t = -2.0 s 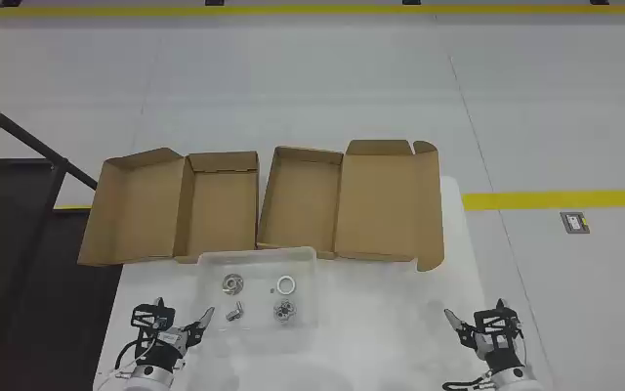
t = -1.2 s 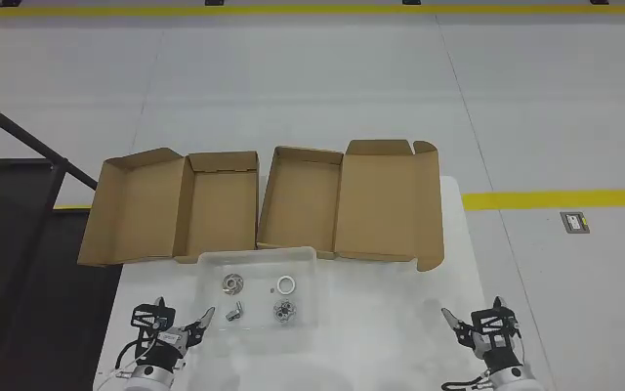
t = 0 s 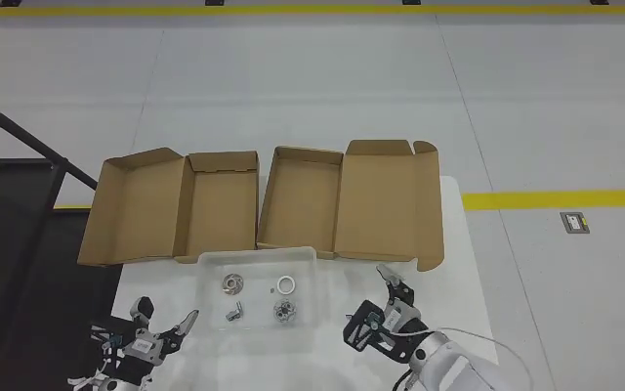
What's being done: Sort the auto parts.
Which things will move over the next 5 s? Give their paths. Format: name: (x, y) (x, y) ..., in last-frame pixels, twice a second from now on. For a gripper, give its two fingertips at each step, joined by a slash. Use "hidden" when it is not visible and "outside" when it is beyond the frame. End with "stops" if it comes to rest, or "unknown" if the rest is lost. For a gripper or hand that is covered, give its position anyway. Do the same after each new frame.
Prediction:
round silver gear assembly: (284, 311) (284, 311) (284, 311) (284, 311) (284, 311) (284, 311) (283, 308) (275, 298) (261, 281) (256, 274) (266, 222)
robot's left gripper: (144, 300)/(201, 316) (125, 297)/(181, 304) stops
robot's right gripper: (347, 320)/(386, 263) (299, 297)/(314, 236) (293, 317)/(292, 253) (290, 315)/(273, 257) (297, 323)/(273, 271) (298, 328)/(271, 278) (289, 320)/(271, 288) (278, 310)/(267, 291) (260, 292)/(250, 269) (262, 285)/(256, 260) (264, 234)/(269, 211)

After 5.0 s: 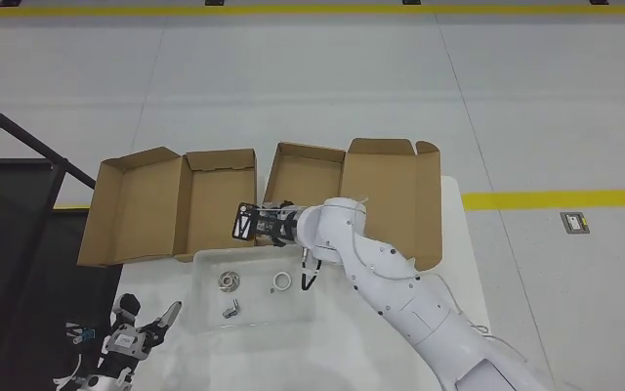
round silver gear assembly: (266, 222) (288, 212) (298, 228) (309, 244) (309, 240) (310, 236) (311, 236) (311, 238) (311, 238) hidden hidden
white ring: (282, 281) (282, 281) (282, 286) (281, 291) (281, 292) (280, 293) (280, 293) (280, 293) (280, 293) (280, 293) hidden
robot's left gripper: (128, 297)/(184, 307) (134, 297)/(189, 313) (134, 298)/(189, 313) (135, 298)/(189, 313) (135, 298)/(191, 312) (134, 298)/(189, 312) (134, 297)/(189, 311) (133, 297)/(189, 311) (130, 297)/(186, 309) (117, 295)/(171, 300) (115, 295)/(169, 299)
robot's right gripper: (264, 234)/(269, 211) (284, 221)/(293, 203) (301, 235)/(311, 219) (305, 254)/(312, 236) (304, 244)/(313, 227) (304, 243)/(317, 222) (303, 252)/(321, 221) (302, 248)/(320, 218) (268, 234)/(275, 204) (262, 283)/(249, 240) (269, 299)/(245, 243)

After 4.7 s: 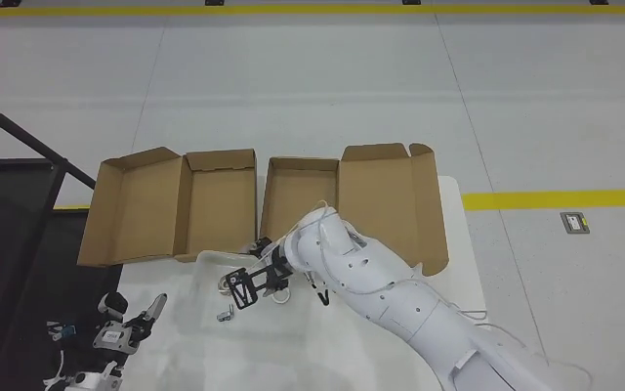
robot's left gripper: (115, 295)/(169, 299) (114, 295)/(168, 298) (101, 294)/(151, 288) (104, 294)/(155, 289) (110, 293)/(161, 292) stops
robot's right gripper: (268, 299)/(245, 244) (265, 305)/(238, 250) (266, 317)/(235, 280) (275, 312)/(260, 287) (280, 320)/(259, 276) (277, 321)/(254, 268) (282, 314)/(263, 276) (281, 306)/(274, 283) (283, 302)/(279, 280) (286, 310)/(281, 288) (286, 306)/(283, 285)

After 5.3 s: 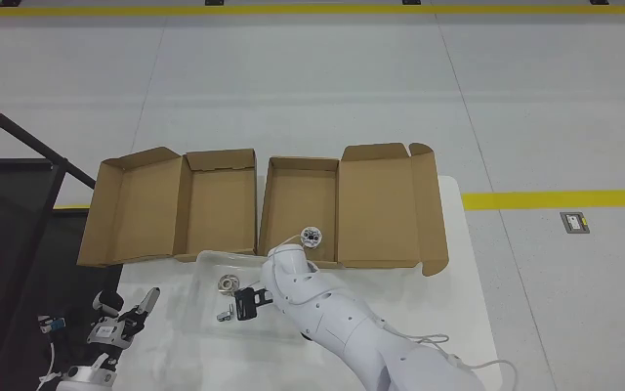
white ring: hidden hidden hidden hidden (227, 272) (247, 251) hidden hidden hidden hidden hidden
robot's right gripper: (287, 307)/(284, 288) (289, 303)/(289, 301) (261, 291)/(261, 290) (237, 278)/(236, 278) (222, 261)/(222, 260) (246, 241)/(246, 241) (265, 224)/(265, 224) (284, 230)/(284, 229) (284, 235)/(284, 234) (284, 235)/(284, 234) (273, 253)/(291, 215)

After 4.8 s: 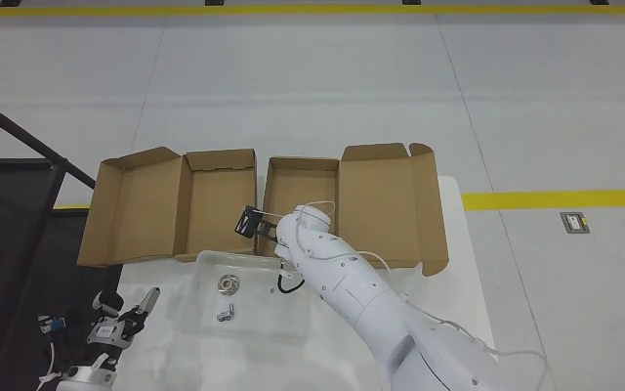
robot's left gripper: (110, 293)/(161, 292) (110, 293)/(161, 292) (111, 291)/(158, 299) (136, 298)/(176, 338) (161, 299)/(202, 352) (186, 298)/(219, 365) (208, 292)/(233, 357) (218, 279)/(241, 336) (219, 270)/(243, 318) (223, 271)/(243, 303) (223, 273)/(237, 293)
robot's right gripper: (279, 244)/(288, 225) (268, 249)/(292, 203) (240, 246)/(262, 187) (291, 328)/(309, 247) (292, 329)/(310, 249) (332, 368)/(354, 292) (338, 373)/(362, 298) stops

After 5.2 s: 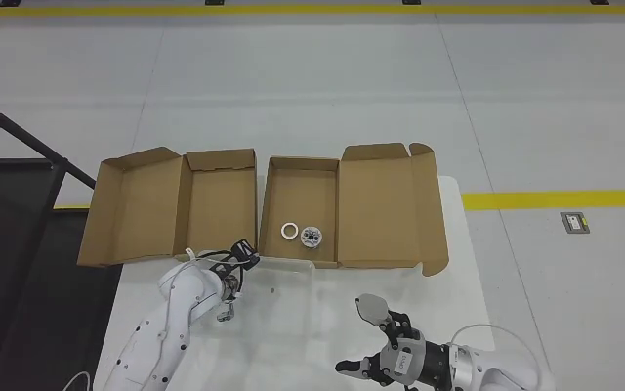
shiny metal flange: (228, 284) (230, 283) (231, 283) (219, 273) (197, 244) (192, 215) (201, 216) (209, 217) (214, 217) stops
robot's left gripper: (222, 275)/(235, 294) (224, 278)/(234, 293) (233, 280)/(237, 288) (218, 274)/(225, 283) (196, 254)/(204, 261) (188, 214)/(197, 217) (199, 197)/(207, 199) (209, 212)/(217, 215) (195, 204)/(230, 218) (197, 181)/(229, 195) (212, 235)/(239, 284)

